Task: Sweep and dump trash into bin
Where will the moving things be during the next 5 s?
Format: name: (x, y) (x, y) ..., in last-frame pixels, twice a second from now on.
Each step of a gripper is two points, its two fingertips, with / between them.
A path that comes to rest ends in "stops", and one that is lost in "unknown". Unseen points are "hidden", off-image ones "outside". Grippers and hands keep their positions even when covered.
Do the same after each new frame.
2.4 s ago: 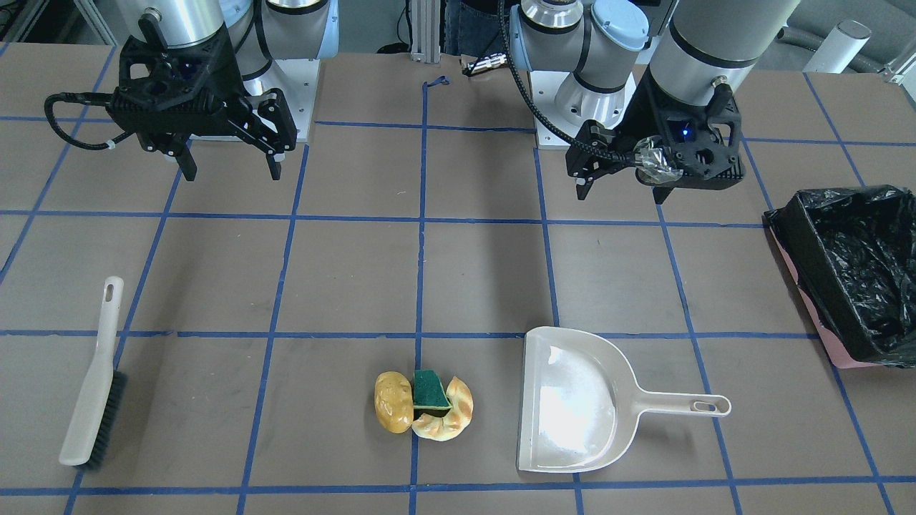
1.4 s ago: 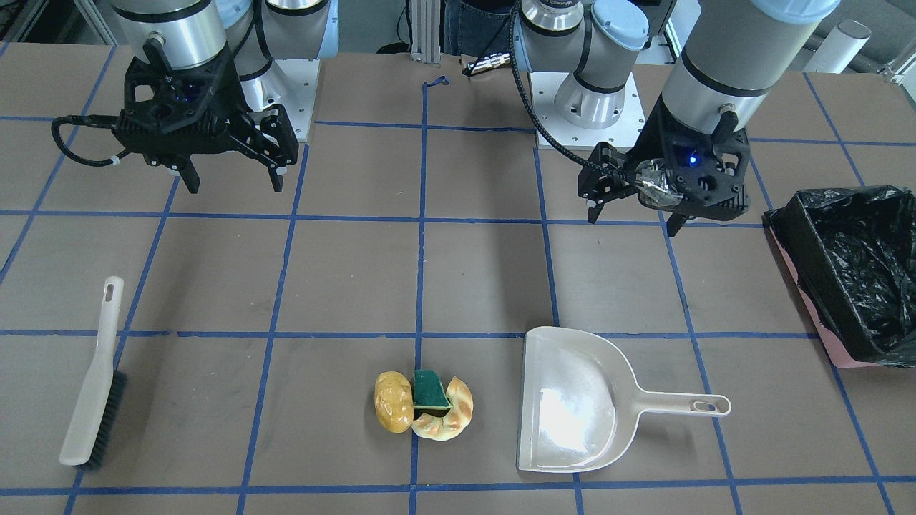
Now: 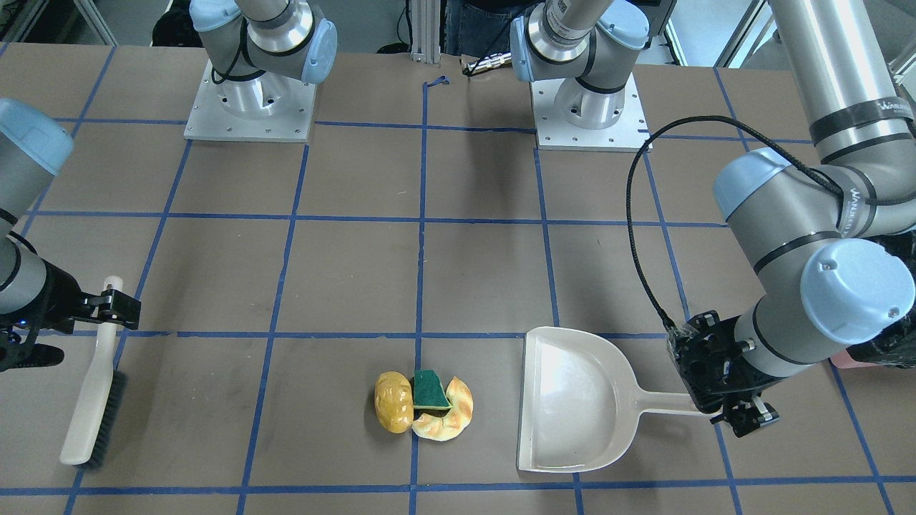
white hand brush: (94, 383) (94, 383) (94, 383) (94, 383) (93, 383) (161, 377) (241, 369) (312, 362) (360, 362) (392, 368) (424, 373)
yellow potato: (394, 402) (394, 402) (394, 402) (394, 402) (394, 402) (394, 402) (394, 402) (394, 402) (400, 402) (428, 403) (456, 403)
green and yellow sponge: (431, 392) (431, 392) (431, 392) (431, 392) (431, 392) (431, 392) (431, 392) (431, 392) (437, 392) (464, 394) (490, 396)
croissant: (447, 413) (447, 413) (447, 413) (447, 413) (447, 413) (447, 413) (447, 413) (447, 413) (453, 414) (478, 418) (503, 421)
robot's left gripper: (710, 427)/(686, 369) (694, 435)/(680, 376) (685, 429)/(672, 372) (677, 423)/(665, 368) (677, 416)/(666, 367) (677, 415)/(665, 367) (676, 416)/(665, 368) (671, 407)/(665, 378) stops
robot's right gripper: (141, 322)/(83, 325) (143, 306)/(89, 306) (137, 306)/(91, 306) (133, 307)/(96, 307) (123, 308)/(107, 308) (149, 306)/(132, 306) (270, 288)/(253, 286) (357, 268)/(342, 265) (379, 279)/(365, 276) (398, 290)/(384, 287) (432, 294)/(418, 292)

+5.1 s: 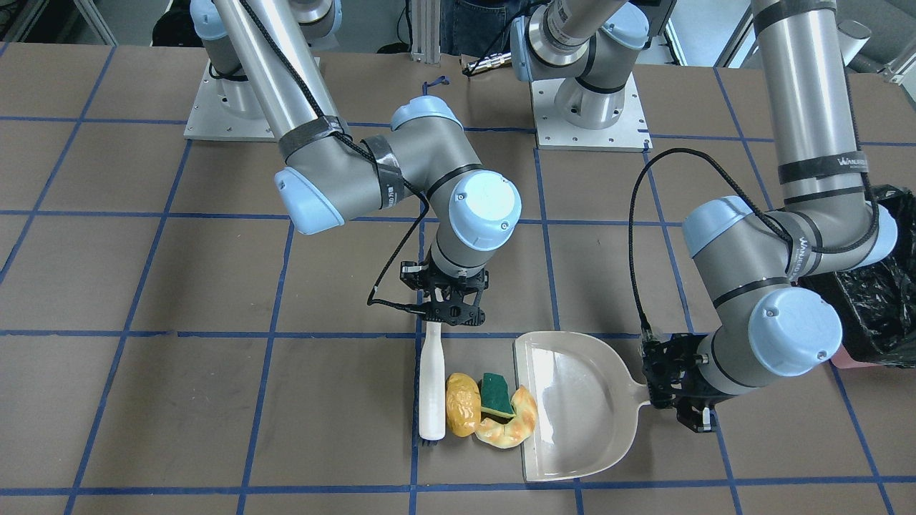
white hand brush: (432, 375) (469, 370) (515, 364) (484, 371) (376, 389) (267, 407) (165, 409) (78, 393) (84, 384) stops
white dustpan: (588, 403) (588, 403) (588, 403) (595, 403) (609, 402) (622, 401) (675, 369) (772, 301) (877, 242) (912, 225) (915, 237)
yellow potato: (462, 403) (502, 399) (545, 394) (573, 389) (586, 386) (599, 383) (650, 350) (749, 282) (867, 223) (910, 200) hidden
green and yellow sponge: (497, 396) (536, 402) (579, 405) (608, 404) (622, 401) (635, 399) (687, 368) (785, 305) (904, 248) hidden hidden
croissant: (510, 422) (541, 436) (565, 447) (583, 450) (598, 448) (613, 446) (667, 415) (768, 350) (885, 285) hidden hidden
robot's left gripper: (667, 403)/(663, 383) (667, 403)/(662, 383) (666, 402)/(661, 382) (667, 403)/(663, 383) (669, 404)/(664, 384) (684, 403)/(677, 383) (739, 373)/(731, 352) (853, 307)/(844, 286) outside outside outside
robot's right gripper: (441, 293)/(426, 291) (477, 290)/(463, 289) (511, 283)/(497, 283) (532, 283)/(518, 284) (472, 298)/(457, 297) (334, 317)/(317, 316) (176, 317)/(157, 316) (106, 310)/(88, 310) (107, 306)/(90, 306) (116, 302)/(100, 302) (116, 304)/(99, 304)

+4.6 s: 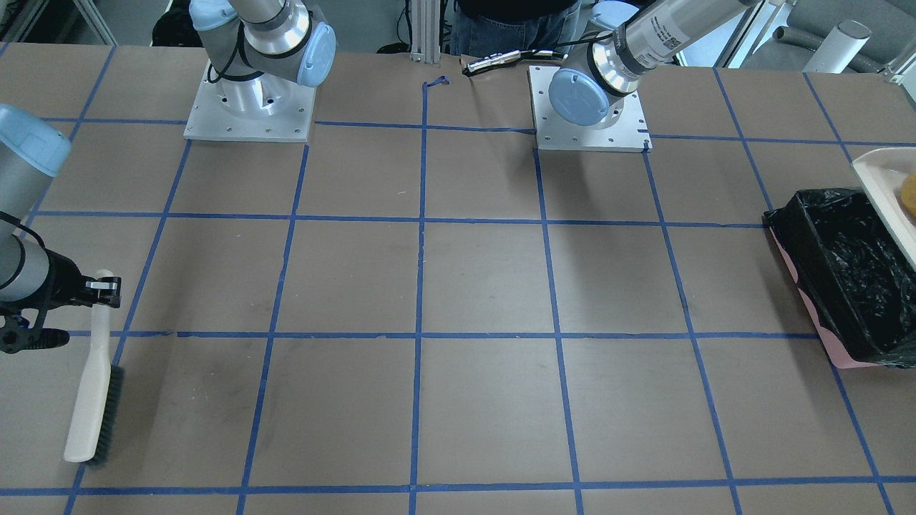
white dustpan: (915, 223) (915, 239) (915, 245) (915, 245) (915, 231) (915, 216) (915, 207) (915, 200) stops
yellow potato: (915, 197) hidden hidden hidden hidden (915, 205) (879, 220) (833, 240) stops
croissant: hidden hidden hidden hidden hidden (915, 242) (884, 253) (843, 267) stops
robot's right gripper: (116, 302)/(100, 302) (115, 305)/(99, 305) (116, 307)/(100, 307) (121, 309)/(97, 309) (126, 310)/(88, 310) (99, 297)/(31, 297) (57, 200)/outside (65, 169)/outside (182, 177)/(96, 177) (214, 177)/(131, 180) (218, 176)/(135, 177)

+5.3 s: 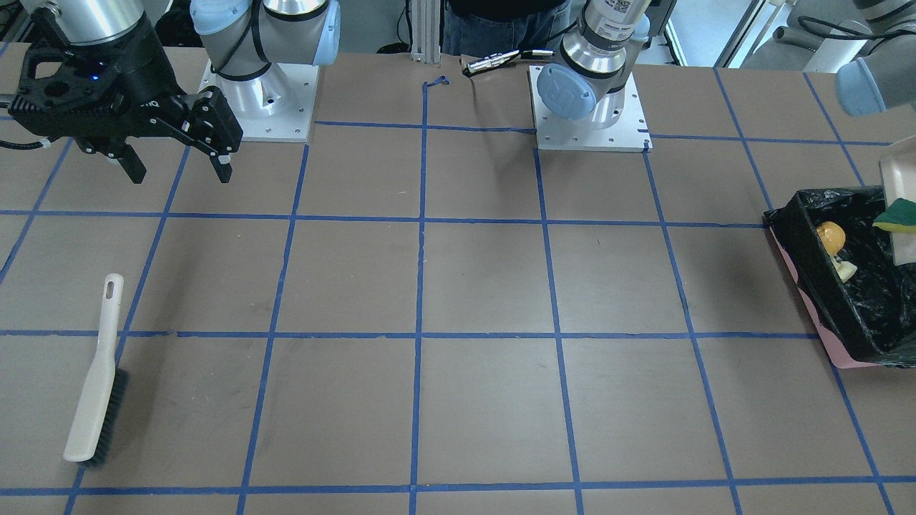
white dustpan: (915, 196) (915, 197) (915, 198) (915, 199) (915, 200) (863, 236) (801, 278) (730, 329) (673, 370) (633, 397) (603, 415)
green and yellow sponge: (897, 217) (903, 217) (888, 226) (870, 235) (853, 245) (850, 246) (850, 246) (850, 246) hidden hidden hidden
robot's left gripper: outside outside outside outside outside outside outside/(907, 255) (824, 344)/(815, 324) (756, 398)/(752, 376) (703, 423)/(701, 401) (684, 427)/(681, 406)

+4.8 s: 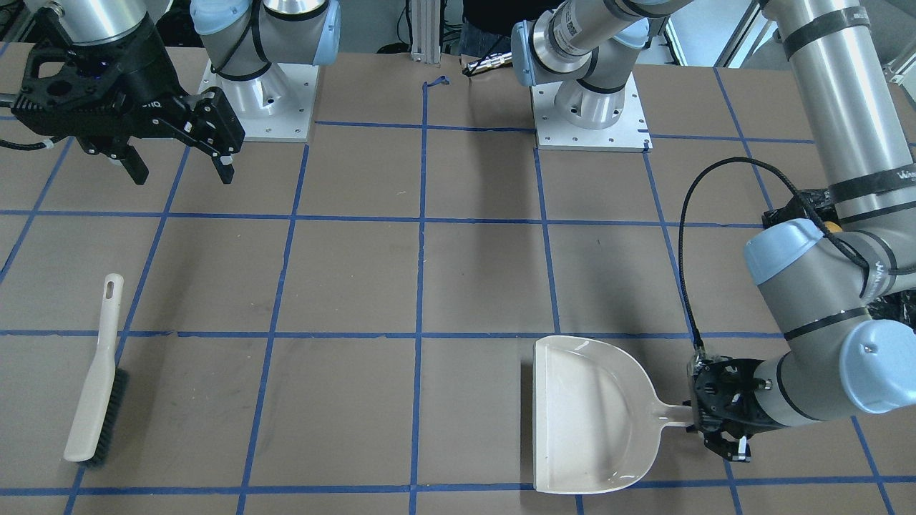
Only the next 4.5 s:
white dustpan: (605, 415) (598, 415) (591, 415) stops
robot's left gripper: (691, 427)/(688, 405) (677, 426)/(674, 405) (671, 425)/(668, 404) (667, 423)/(664, 402) (673, 434)/(666, 388) (660, 407)/(644, 356) (678, 332)/(636, 281) (679, 234)/(619, 204) (678, 205)/(612, 189) (686, 195)/(614, 183)

